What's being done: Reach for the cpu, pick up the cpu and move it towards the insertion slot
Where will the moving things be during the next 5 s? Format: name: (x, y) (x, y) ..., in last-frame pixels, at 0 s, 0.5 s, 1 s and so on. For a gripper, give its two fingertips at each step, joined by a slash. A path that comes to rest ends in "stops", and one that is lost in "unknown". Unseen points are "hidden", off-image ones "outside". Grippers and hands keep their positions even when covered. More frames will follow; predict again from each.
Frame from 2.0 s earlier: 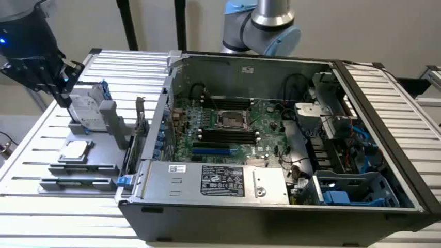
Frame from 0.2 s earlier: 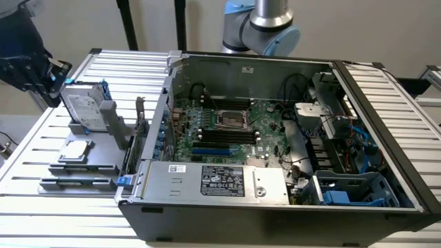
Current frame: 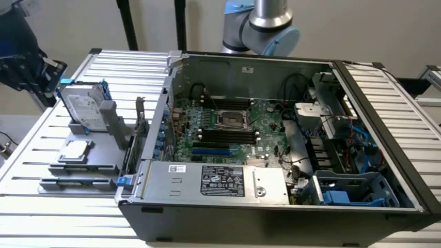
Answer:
gripper: (51, 105)/(50, 105) (48, 105)/(48, 105) (52, 105)/(43, 105) (58, 104)/(37, 104) (61, 106)/(35, 106) (64, 110)/(38, 109) (65, 113)/(40, 112) (67, 116)/(42, 115) (69, 119)/(44, 119) (70, 122)/(46, 121) (72, 125)/(48, 124)

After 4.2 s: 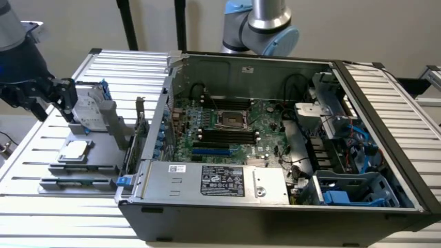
gripper: (69, 120)/(45, 120) (71, 123)/(47, 123) (72, 126)/(49, 126) (74, 129)/(51, 128) (76, 131)/(53, 131) (78, 134)/(55, 134) (79, 137)/(56, 137) (81, 140)/(58, 140) (82, 143)/(59, 143) stops

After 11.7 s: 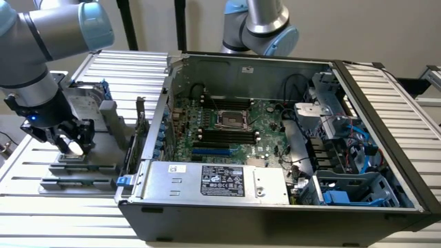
silver square CPU: (75, 149) (74, 148) (71, 144) (67, 137) (63, 130) (63, 123) (65, 117) (69, 110) (78, 103) (87, 99) (96, 95)
gripper: (86, 151)/(66, 151) (85, 150)/(66, 150) (82, 145)/(62, 145) (78, 139)/(58, 139) (75, 133)/(54, 133) (75, 126)/(53, 126) (78, 118)/(55, 118) (82, 111)/(58, 110) (91, 105)/(67, 105) (101, 100)/(77, 100) (111, 97)/(87, 96)

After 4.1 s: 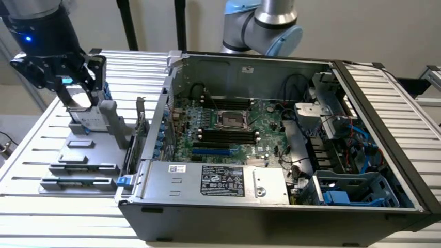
silver square CPU: (81, 101) (88, 98) (98, 95) (109, 92) (121, 90) (135, 88) (147, 87) (159, 87) (171, 87) (185, 87) (198, 86)
gripper: (93, 104)/(69, 104) (103, 100)/(79, 99) (113, 96)/(89, 96) (125, 94)/(100, 93) (136, 92)/(112, 91) (148, 90)/(123, 89) (160, 89)/(135, 88) (172, 89)/(148, 88) (184, 89)/(160, 89) (196, 90)/(172, 89) (208, 89)/(185, 89)

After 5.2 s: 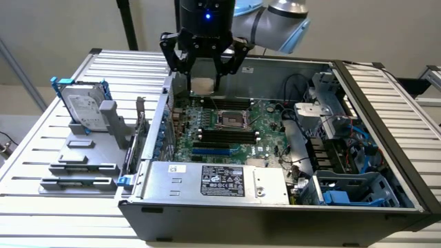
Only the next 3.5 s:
silver square CPU: (203, 86) (211, 83) (217, 79) (221, 75) (225, 72) (229, 72) (232, 72) (236, 72)
gripper: (213, 89)/(190, 88) (222, 86)/(198, 86) (227, 82)/(205, 82) (231, 78)/(210, 77) (235, 75)/(214, 74) (238, 74)/(218, 73) (241, 75)/(221, 74) (244, 75)/(224, 74)

